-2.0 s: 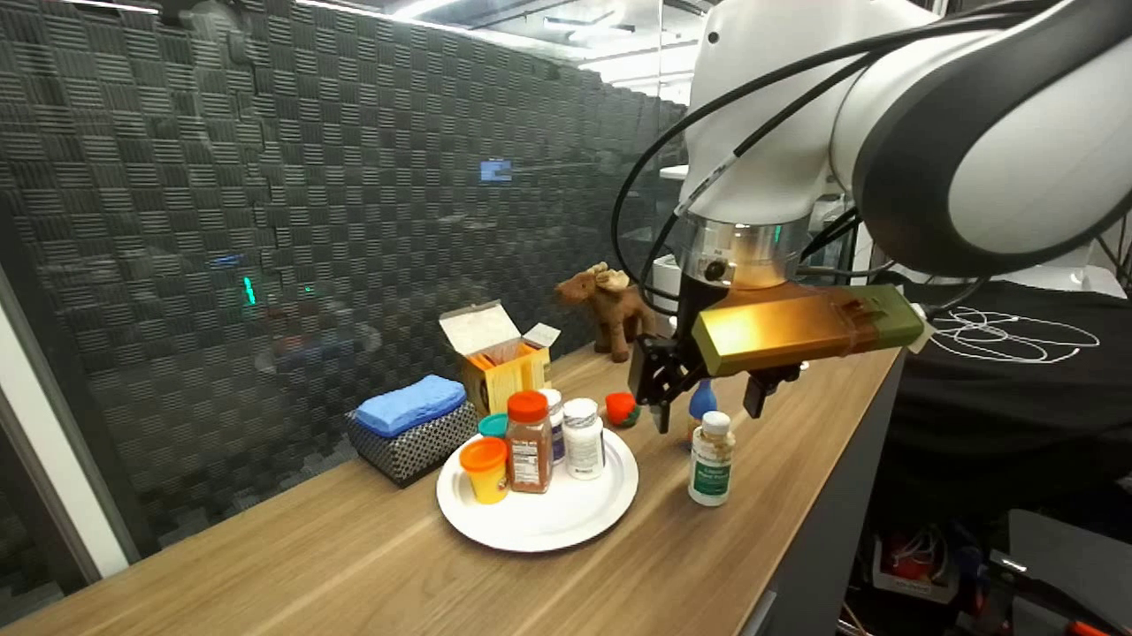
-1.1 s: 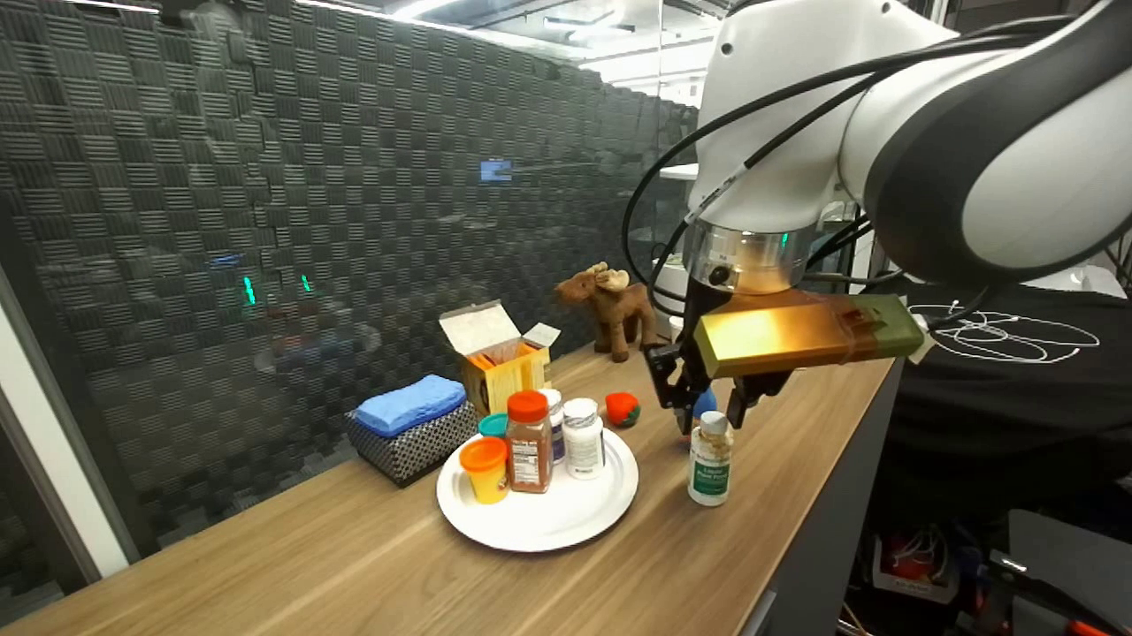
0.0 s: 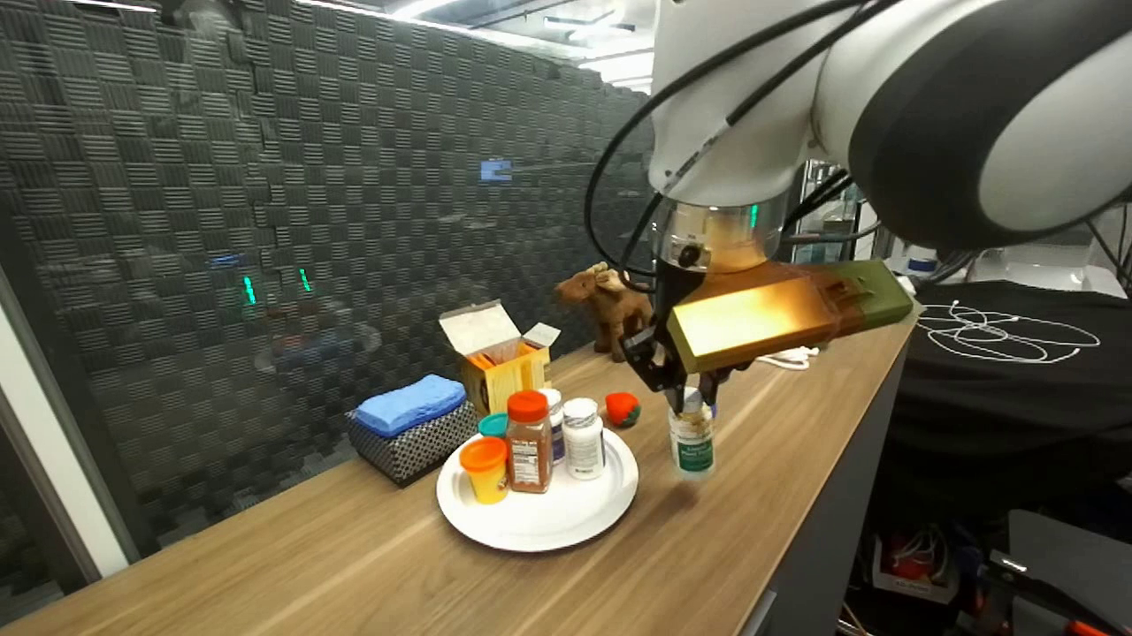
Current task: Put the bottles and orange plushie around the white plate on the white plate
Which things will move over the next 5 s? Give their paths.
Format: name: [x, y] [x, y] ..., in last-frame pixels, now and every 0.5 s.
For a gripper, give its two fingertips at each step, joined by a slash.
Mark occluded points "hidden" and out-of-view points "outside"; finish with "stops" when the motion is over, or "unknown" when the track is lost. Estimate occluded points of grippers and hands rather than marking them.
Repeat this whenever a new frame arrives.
white bottle with green label: [692, 435] [602, 415] [549, 428] [519, 466] [513, 481] [502, 472] stops
gripper: [703, 399]/[677, 406] [592, 355]/[564, 364] [554, 394]/[527, 403] [522, 419]/[495, 428] [517, 435]/[492, 449] [503, 430]/[481, 445] [504, 434]/[481, 448] [535, 409]/[479, 445] [622, 318]/[551, 349] [668, 319]/[603, 346] [653, 360]/[594, 383]

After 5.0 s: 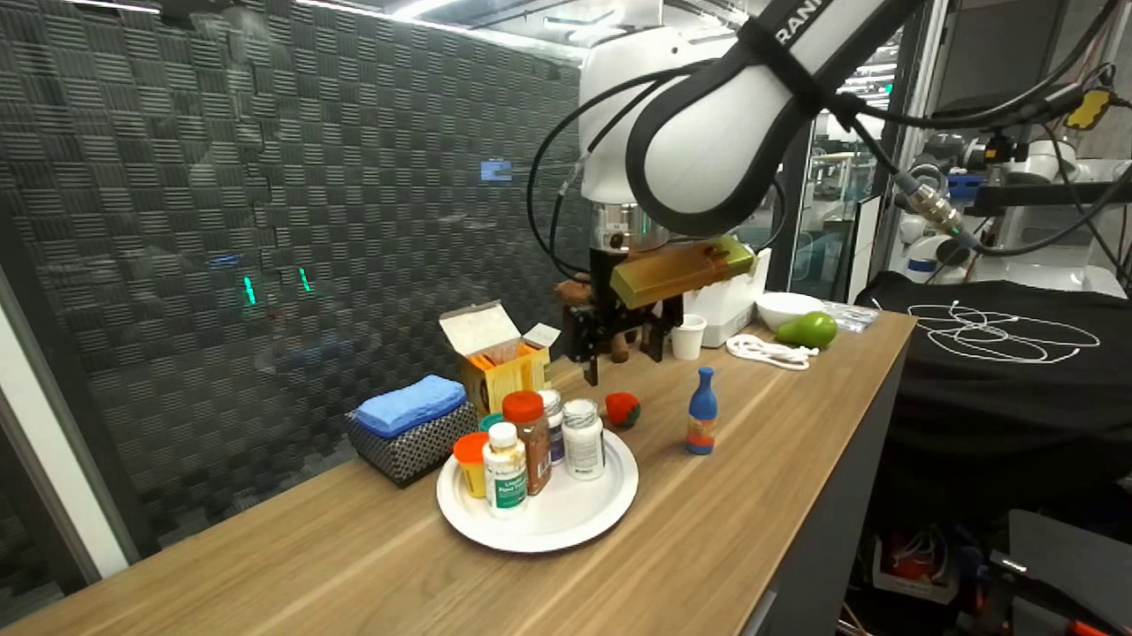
gripper: [653, 360]/[594, 383] [663, 385]/[609, 409] [660, 396]/[607, 419] [642, 403]/[609, 417] [612, 368]/[610, 369] [633, 363]/[608, 375] [660, 376]/[603, 402] [663, 392]/[605, 416] [653, 403]/[596, 424] [638, 417]/[605, 428] [635, 405]/[603, 416]

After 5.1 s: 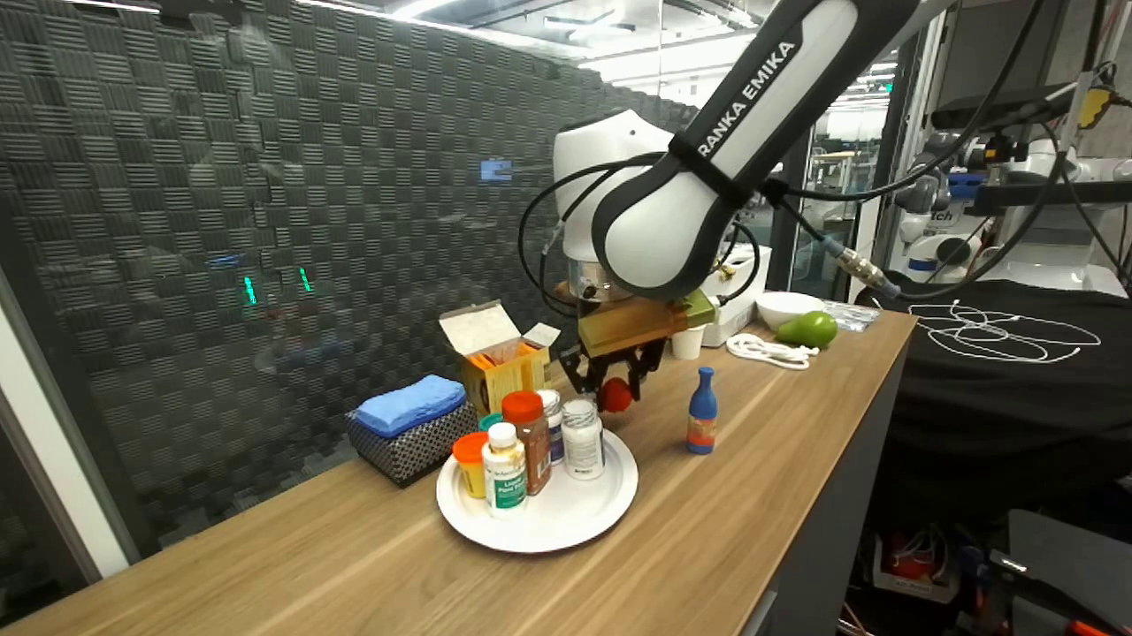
orange plushie: [614, 396] [597, 344] [579, 347] [599, 408] [595, 452] [576, 479] [560, 491] [544, 503] [543, 495] stops
gripper: [633, 399]/[602, 409] [614, 339]/[580, 351] [591, 337]/[548, 355] [622, 401]/[573, 425] [626, 445]/[584, 471] [583, 463]/[546, 490] [559, 460]/[524, 487] [558, 472]/[502, 521] [552, 446]/[483, 504] [626, 374]/[557, 412] [686, 377]/[619, 406]

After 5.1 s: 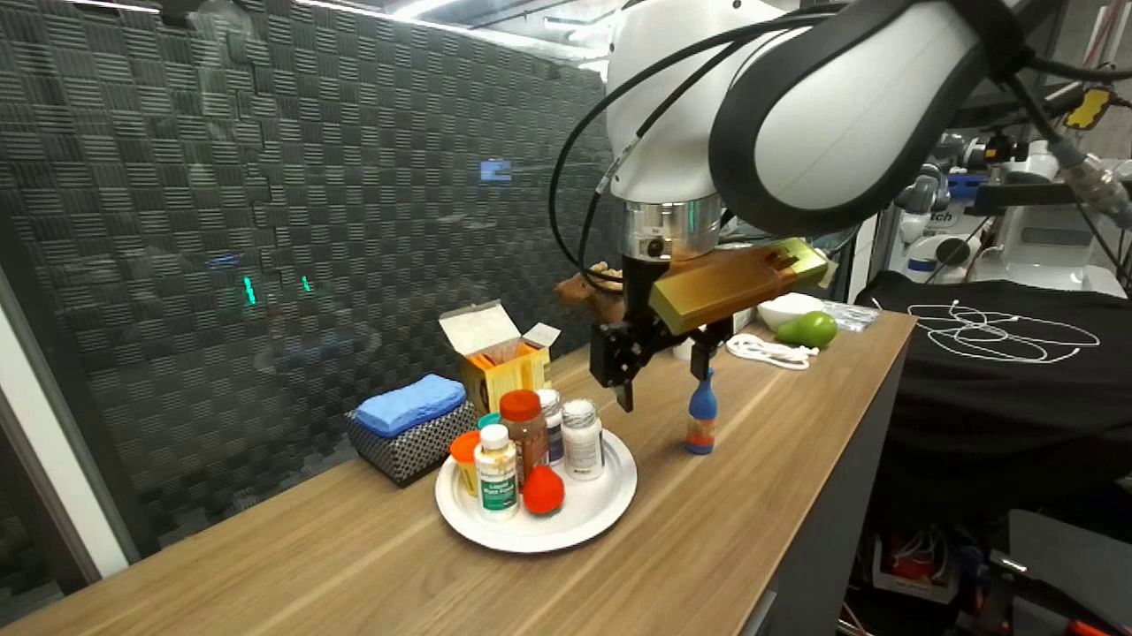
gripper: [696, 378]/[628, 406] [729, 378]/[657, 404] [747, 380]/[672, 397] [750, 372]/[674, 384] [744, 363]/[669, 370] [704, 347]/[633, 360] [705, 348]/[634, 361] [713, 340]/[642, 353] [732, 356]/[660, 366] [737, 375]/[677, 383] [722, 387]/[703, 390]

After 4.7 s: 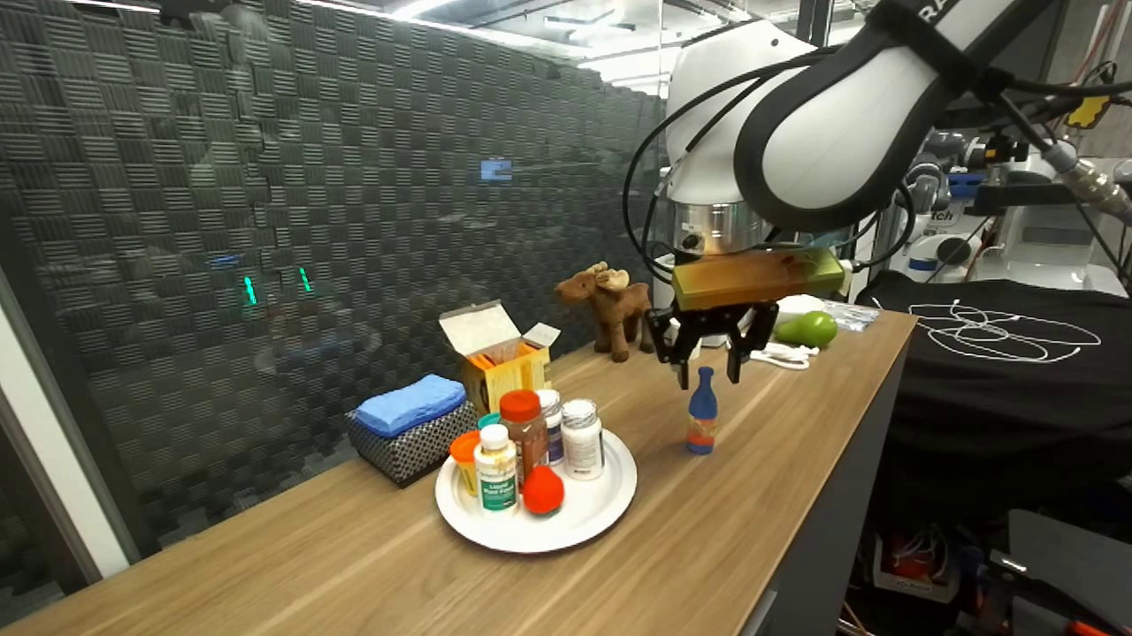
blue toy bottle: [702, 415] [712, 414] [697, 394] [669, 389] [656, 422] [625, 445] [602, 456] [590, 458] stops
gripper: [731, 379]/[685, 386] [721, 388]/[706, 390] [704, 369]/[689, 372] [677, 360]/[661, 364] [664, 393]/[648, 398] [633, 417]/[617, 422] [600, 423]/[583, 429] [595, 429]/[579, 435] [589, 429]/[573, 435] [601, 418]/[553, 434] [634, 336]/[559, 360]

